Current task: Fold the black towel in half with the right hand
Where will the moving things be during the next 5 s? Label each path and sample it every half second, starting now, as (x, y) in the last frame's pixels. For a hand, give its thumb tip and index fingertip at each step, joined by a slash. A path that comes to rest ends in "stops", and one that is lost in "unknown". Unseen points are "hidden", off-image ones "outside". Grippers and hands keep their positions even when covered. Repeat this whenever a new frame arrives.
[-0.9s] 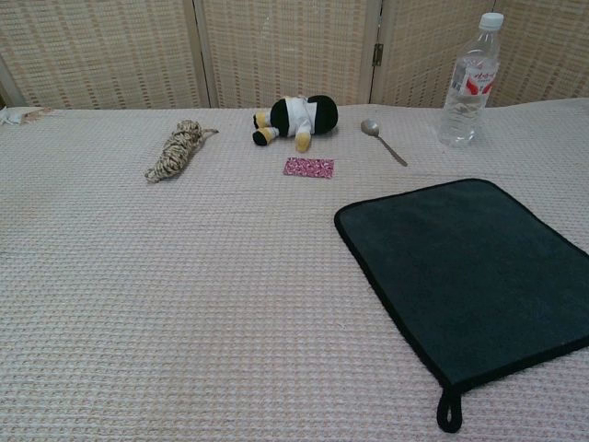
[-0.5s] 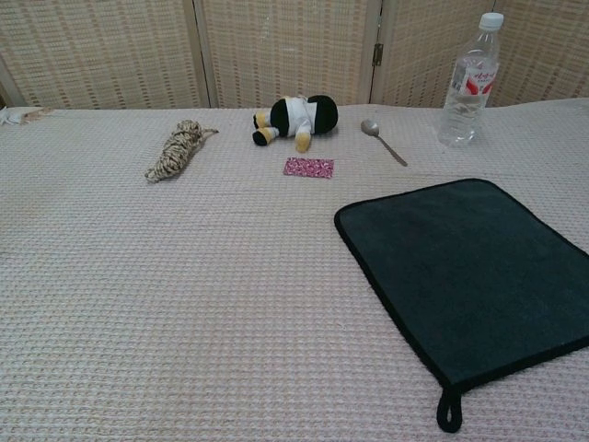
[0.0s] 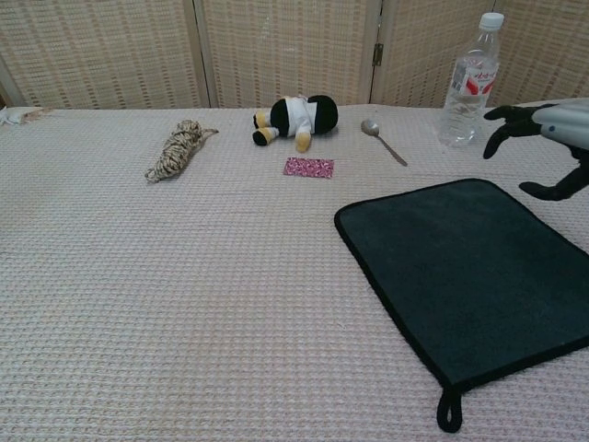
black and yellow towel: (480, 274) (480, 274) (480, 274) (480, 274) (481, 274) (483, 275) (490, 284) (502, 295) (509, 300) stops
right robot hand: (520, 186)/(486, 157) (437, 198)/(416, 180) (407, 202)/(393, 189) (406, 202)/(400, 191) (422, 202)/(415, 192) (439, 208)/(432, 198) (469, 236)/(460, 227) (511, 292)/(499, 281) (538, 326)/(526, 316) (553, 344)/(538, 333) (570, 346)/(497, 285)

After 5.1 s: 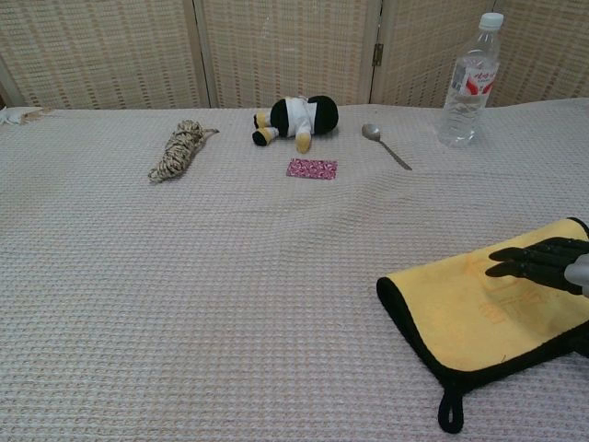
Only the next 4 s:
right robot hand: (573, 345)/(486, 273) (587, 308)/(539, 240) (587, 320)/(531, 266) (587, 323)/(545, 272) outside outside outside (587, 330)/(587, 281) outside

